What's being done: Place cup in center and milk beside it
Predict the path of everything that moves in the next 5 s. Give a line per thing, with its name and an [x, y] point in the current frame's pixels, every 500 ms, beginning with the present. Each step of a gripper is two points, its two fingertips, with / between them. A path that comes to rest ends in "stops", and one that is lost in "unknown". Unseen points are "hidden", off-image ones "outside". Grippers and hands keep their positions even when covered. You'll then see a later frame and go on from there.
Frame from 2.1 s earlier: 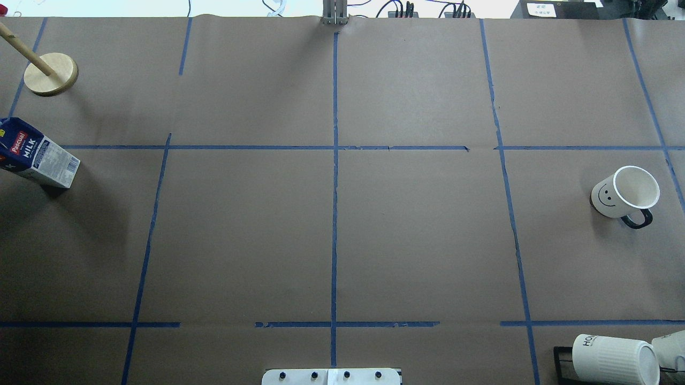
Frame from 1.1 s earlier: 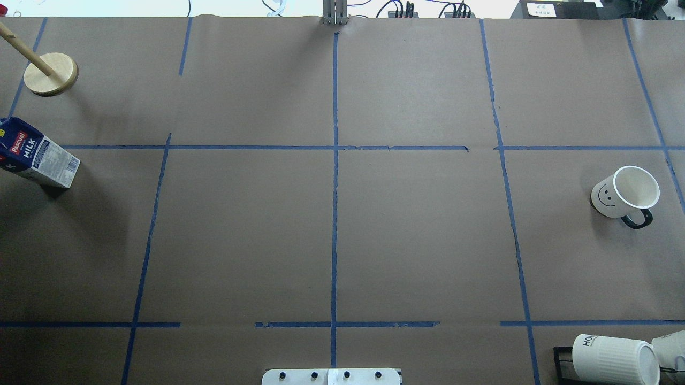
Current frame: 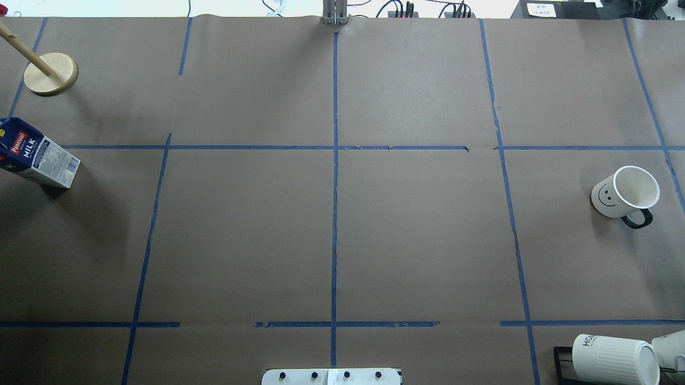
white smiley mug with black handle: [625, 195] [625, 195] [622, 193] [605, 185] [553, 177] [473, 173] [365, 168] [340, 163] stops
robot's left gripper: outside outside outside outside outside outside outside outside outside outside outside/[20, 137]
robot's right gripper: outside [651, 184]/[684, 182] [638, 195]/[664, 193] [622, 177]/[624, 177] [563, 171]/[566, 171] [458, 174]/[461, 174] [375, 164]/[378, 165] [355, 166]/[361, 168] [384, 152]/[421, 165] [500, 154]/[544, 163] [531, 159]/[575, 165]

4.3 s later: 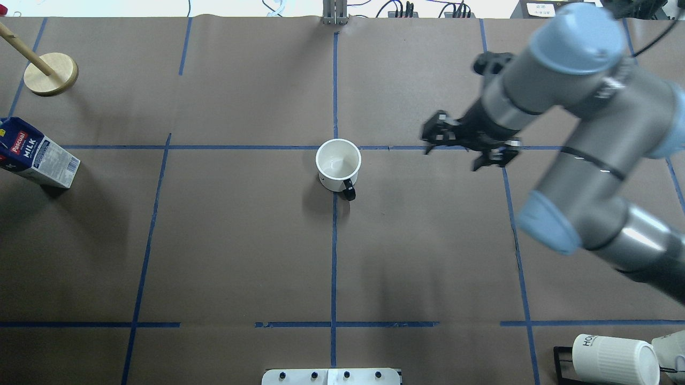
blue and white milk carton: [35, 154] [35, 154] [35, 154] [55, 152] [94, 149] [157, 157] [250, 174] [286, 161] [295, 156] stops
robot's left gripper: outside outside/[9, 132] outside/[29, 147] outside/[33, 150] [30, 122]/[50, 123] [141, 154]/[163, 155] [252, 161]/[273, 161] [280, 148]/[300, 148] [284, 146]/[303, 146] [274, 137]/[317, 136] [243, 110]/[295, 108]
robot's right gripper: [462, 152]/[506, 164] [529, 158]/[573, 164] [531, 159]/[576, 165] [531, 159]/[575, 165] [533, 160]/[578, 166] [591, 166]/[636, 166] [636, 174]/[681, 171] stops

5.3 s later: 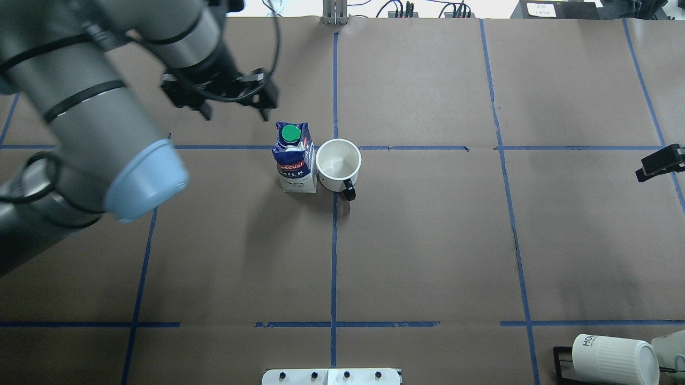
robot's left gripper: [196, 119]/[247, 121] [58, 127]/[107, 141] outside outside outside outside outside outside outside outside outside
robot's right gripper: [642, 175]/outside outside outside outside outside outside outside outside outside outside outside

